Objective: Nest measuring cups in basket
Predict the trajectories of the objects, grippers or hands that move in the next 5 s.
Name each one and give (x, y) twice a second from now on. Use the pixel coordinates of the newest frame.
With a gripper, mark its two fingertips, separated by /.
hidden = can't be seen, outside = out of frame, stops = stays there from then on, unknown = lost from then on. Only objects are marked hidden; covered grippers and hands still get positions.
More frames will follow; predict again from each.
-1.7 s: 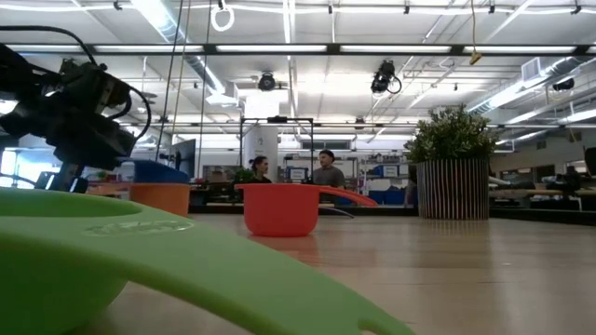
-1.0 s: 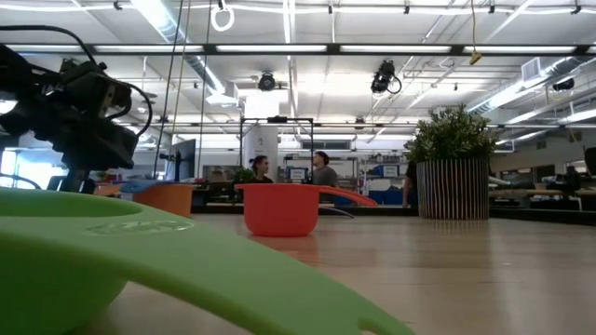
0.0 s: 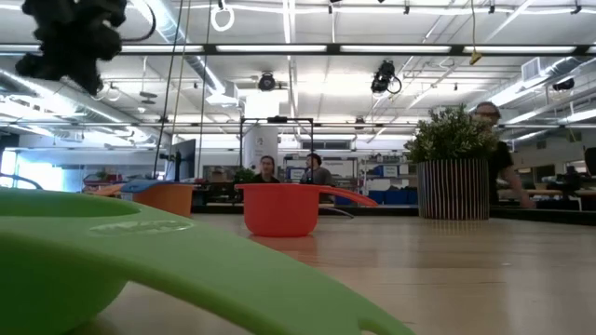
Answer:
orange measuring cup: (159, 199) (159, 199) (164, 200) (182, 201) (200, 202) stops
blue measuring cup: (159, 195) (159, 195) (165, 195) (184, 196) (204, 197) stops
red measuring cup: (287, 207) (287, 207) (287, 207) (287, 207) (287, 207) (287, 207) (287, 207) (287, 207) (287, 207) (279, 197) (269, 185)
robot's left gripper: (93, 95)/(93, 95) (95, 155)/(95, 155) (93, 194)/(93, 194) (148, 215)/(148, 215) (181, 218)/(181, 218) (185, 126)/(185, 126) (163, 33)/(163, 33) (129, 4)/(129, 4) outside stops
robot's right gripper: outside outside outside outside outside outside/(338, 3) (336, 10)/(335, 19) (310, 58)/(309, 74) (293, 119)/(295, 133) (285, 173)/(288, 184) (274, 207)/(278, 215)

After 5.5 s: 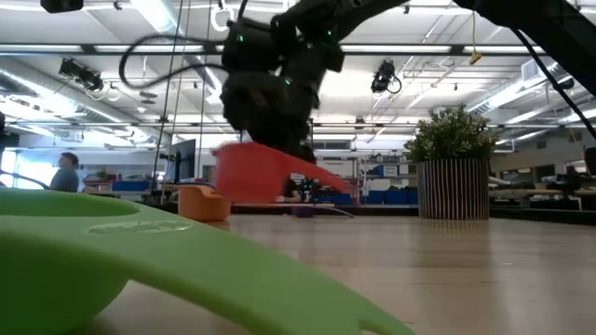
red measuring cup: (260, 172) (238, 142) (219, 124) (214, 154) (220, 174) (224, 176) (206, 174) (193, 165) (197, 177) (201, 190) (202, 193)
robot's left gripper: outside outside outside outside outside outside outside outside outside outside (126, 60)/(126, 60)
robot's right gripper: (252, 187)/(253, 188) (219, 101)/(220, 102) (219, 137)/(220, 138) (216, 167)/(217, 167) (226, 177)/(227, 178) (231, 182)/(234, 183) (217, 173)/(222, 176) (205, 163)/(208, 166) (210, 167)/(215, 171) (225, 163)/(233, 173) (281, 180)/(282, 181)

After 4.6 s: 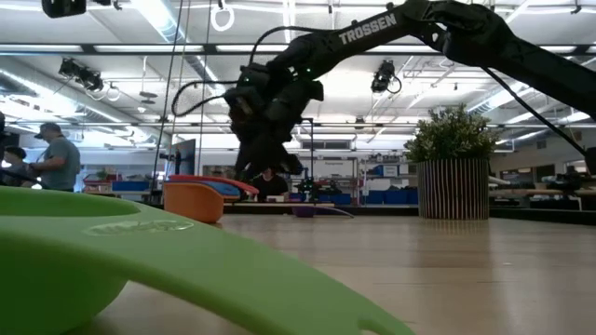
orange measuring cup: (194, 202) (194, 202) (194, 202) (194, 202) (210, 202) (220, 202) (220, 202) (220, 202) (219, 202) (216, 202) (212, 202)
blue measuring cup: (198, 197) (198, 197) (198, 197) (198, 197) (214, 197) (224, 197) (224, 197) (223, 197) (222, 197) (218, 198) (215, 198)
red measuring cup: (202, 193) (202, 193) (202, 193) (202, 193) (217, 194) (226, 194) (226, 194) (226, 194) (224, 194) (220, 194) (217, 194)
robot's left gripper: (109, 6)/(109, 6) (137, 76)/(137, 76) (139, 162)/(139, 162) (147, 197)/(147, 197) (176, 210)/(176, 210) (202, 196)/(202, 196) (228, 206)/(228, 206) (239, 201)/(239, 201) (248, 193)/(248, 193) (246, 178)/(246, 178) (236, 98)/(236, 98)
robot's right gripper: (235, 166)/(242, 175) (285, 184)/(286, 185) (281, 187)/(281, 188) (270, 185)/(270, 186) (270, 186)/(271, 186) (276, 190)/(276, 190) (271, 187)/(271, 188) (264, 184)/(264, 184) (254, 176)/(254, 176) (276, 148)/(276, 149) (328, 51)/(328, 51)

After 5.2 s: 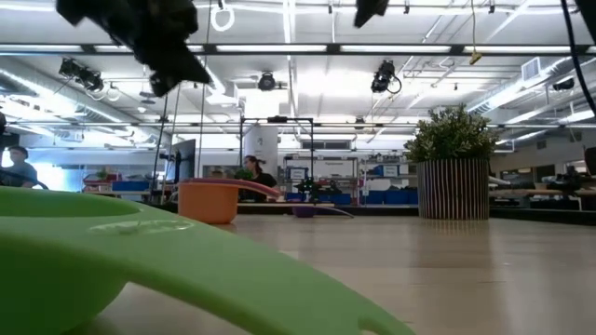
robot's left gripper: (209, 82)/(209, 82) (128, 49)/(128, 49) (55, 52)/(56, 51) outside/(2, 99) outside outside outside outside outside outside (12, 182)/(12, 181)
robot's right gripper: (360, 22)/(360, 22) outside outside stops

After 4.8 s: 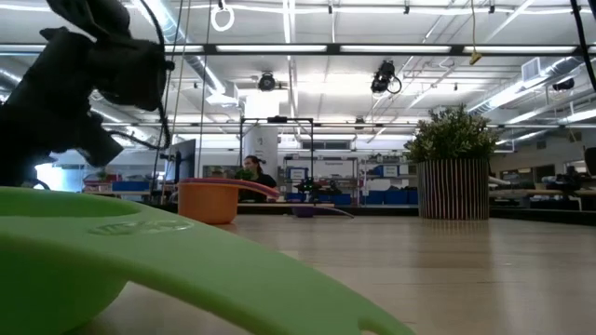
teal measuring cup: hidden (102, 127) (199, 112) (223, 144) (214, 164) (213, 178) (213, 186) stops
robot's left gripper: outside (102, 123)/(102, 122) (199, 116)/(199, 115) (221, 153)/(222, 152) (205, 176)/(205, 175) (212, 177)/(212, 176) (200, 174)/(200, 173) (220, 92)/(221, 88) (208, 1)/outside outside outside

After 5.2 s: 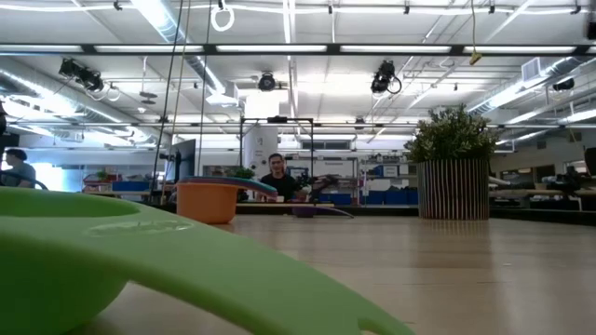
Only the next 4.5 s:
yellow measuring cup: hidden hidden hidden hidden hidden (528, 136) (401, 95) (339, 67) (337, 55) (338, 55)
robot's left gripper: outside outside outside outside outside outside outside (174, 55)/(173, 50) (168, 141)/(167, 140) (166, 183)/(165, 183)
robot's right gripper: outside outside outside outside outside (546, 169)/(546, 170) (377, 107)/(378, 108) (333, 79)/(334, 80) (332, 68)/(332, 69) (333, 68)/(333, 69)

